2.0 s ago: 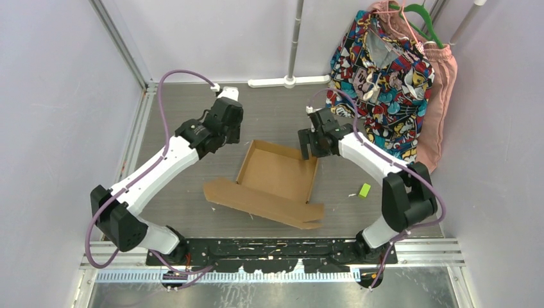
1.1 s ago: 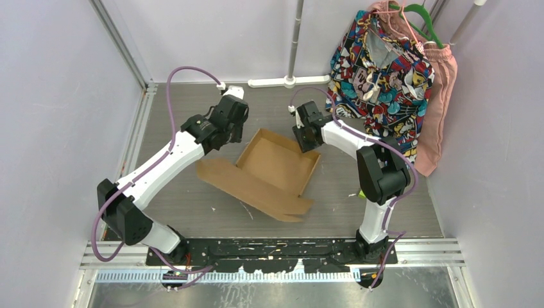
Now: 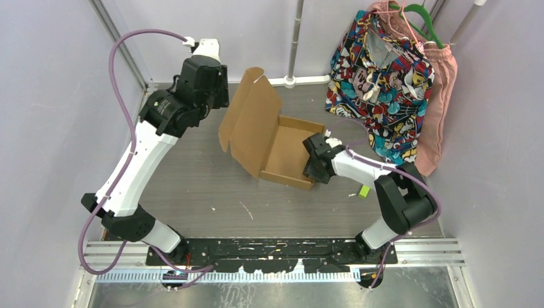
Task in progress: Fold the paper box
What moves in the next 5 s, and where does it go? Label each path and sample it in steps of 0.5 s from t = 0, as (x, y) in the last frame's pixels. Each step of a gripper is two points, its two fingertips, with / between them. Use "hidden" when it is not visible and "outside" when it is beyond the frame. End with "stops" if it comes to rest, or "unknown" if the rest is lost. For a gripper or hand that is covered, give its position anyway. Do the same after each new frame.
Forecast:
brown cardboard box: (267, 134) (267, 134) (266, 134) (266, 134) (265, 134) (267, 130) (274, 129) (279, 128) stops
robot's left gripper: (211, 91)/(225, 91) (205, 109)/(219, 109) (206, 119)/(221, 119) (206, 119)/(220, 120) (208, 120)/(222, 121) (208, 125)/(221, 126) (206, 130)/(218, 130) (202, 128)/(215, 128) (195, 112)/(211, 110) (190, 103)/(208, 98) (197, 99)/(214, 94)
robot's right gripper: (309, 175)/(319, 179) (304, 139)/(326, 136) (296, 128)/(312, 115) (290, 130)/(301, 119) (294, 132)/(299, 128) (300, 139)/(305, 136) (309, 154)/(313, 154) (311, 162)/(327, 163) (335, 129)/(350, 134) (341, 107)/(351, 114) (340, 94)/(349, 101)

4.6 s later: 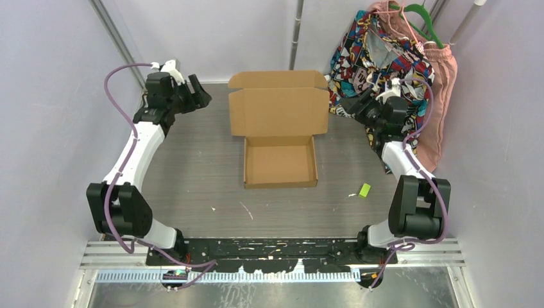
robot's left gripper: (193, 102)/(210, 97) (198, 98)/(214, 93) (199, 96)/(213, 91) (210, 104)/(222, 101) (218, 105)/(230, 104) (217, 102)/(231, 101) stops
robot's right gripper: (341, 100)/(350, 106) (340, 91)/(349, 97) (338, 90)/(345, 94) (312, 99)/(321, 100) (310, 104)/(319, 104) (312, 102)/(321, 101) (315, 94)/(324, 94) (319, 86)/(326, 86) (317, 88)/(325, 89) (316, 89)/(322, 89) (316, 86)/(320, 86)

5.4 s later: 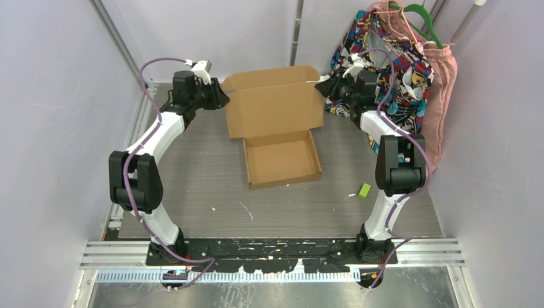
brown cardboard box: (277, 126) (276, 126) (275, 133) (275, 139) (275, 144) (273, 154) (270, 157) (268, 156) (267, 148) (265, 139) (264, 135)
robot's left gripper: (222, 99)/(229, 99) (226, 100)/(229, 100) (232, 102)/(235, 102) (235, 104)/(238, 104) (237, 114)/(239, 114) (235, 123)/(238, 124) (232, 132)/(235, 132) (236, 125)/(238, 125) (232, 109)/(234, 109) (231, 108)/(233, 108) (226, 109)/(237, 110)
robot's right gripper: (316, 85)/(320, 86) (316, 85)/(319, 85) (311, 94)/(312, 95) (309, 100)/(311, 100) (306, 108)/(307, 107) (306, 118)/(307, 117) (305, 129)/(306, 128) (304, 122)/(305, 122) (302, 107)/(302, 107) (299, 104)/(300, 104) (291, 111)/(302, 109)

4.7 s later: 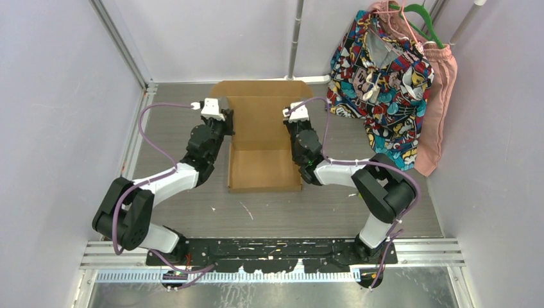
small green block: (365, 190) (365, 190) (365, 190) (365, 190) (364, 190) (361, 190) (349, 173) hidden (267, 171) stops
robot's left gripper: (230, 109)/(232, 110) (221, 100)/(237, 102) (222, 90)/(243, 94) (234, 118)/(254, 122) (233, 115)/(253, 119) (230, 116)/(250, 119) (227, 118)/(248, 121) (219, 118)/(242, 120) (214, 117)/(237, 120) (214, 117)/(237, 120) (208, 114)/(232, 117)
robot's right gripper: (297, 106)/(298, 106) (297, 106)/(311, 103) (355, 116)/(379, 123) (351, 162)/(374, 171) (354, 187)/(371, 201) (360, 189)/(364, 193) (354, 180)/(360, 185) (291, 150)/(297, 151) (267, 170)/(273, 169) (262, 173)/(272, 172) (259, 155)/(280, 151)

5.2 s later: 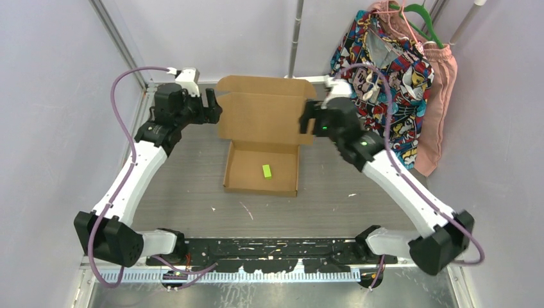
brown cardboard box: (264, 134) (264, 134) (264, 134) (264, 134) (264, 134) (264, 134) (264, 134) (264, 134) (266, 137) (268, 143) (272, 152)
small green block: (267, 171) (267, 171) (267, 171) (267, 171) (267, 171) (267, 171) (267, 171) (268, 170) (270, 173) (273, 178) (278, 184)
robot's left gripper: (200, 107)/(222, 109) (212, 105)/(229, 108) (209, 100)/(222, 102) (213, 99)/(221, 100) (217, 101)/(222, 101) (219, 100)/(222, 100) (220, 99)/(222, 100) (221, 99)/(222, 99) (227, 102)/(228, 102) (230, 110)/(231, 111) (232, 124)/(233, 124)
robot's right gripper: (298, 121)/(321, 120) (314, 116)/(330, 116) (306, 108)/(320, 107) (307, 102)/(317, 102) (307, 102)/(314, 102) (307, 103)/(312, 103) (308, 104)/(312, 104) (310, 105)/(311, 105) (304, 107)/(304, 107) (305, 115)/(305, 115) (305, 125)/(306, 125)

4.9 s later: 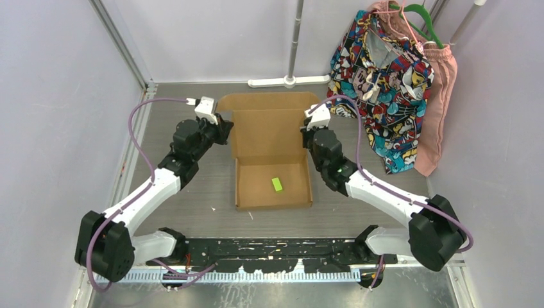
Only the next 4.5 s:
brown cardboard box: (271, 151) (276, 158) (278, 165) (283, 165) (284, 167) (285, 166) (289, 164) (292, 163) (294, 162) (297, 162)
small green block: (277, 184) (281, 189) (284, 191) (288, 178) (288, 179) (290, 177) (293, 175) hidden hidden hidden
robot's left gripper: (232, 122)/(233, 122) (238, 135)/(239, 135) (241, 145)/(242, 146) (249, 160)/(251, 161) (251, 163)/(252, 163) (252, 163)/(253, 163) (254, 164)/(255, 164) (256, 163)/(257, 164) (256, 159)/(257, 159) (258, 152)/(258, 152)
robot's right gripper: (306, 123)/(306, 123) (309, 134)/(309, 134) (312, 141)/(312, 141) (318, 151)/(318, 151) (319, 154)/(320, 153) (316, 154)/(322, 153) (317, 149)/(330, 148) (315, 140)/(335, 140) (317, 133)/(341, 132) (323, 116)/(351, 117)

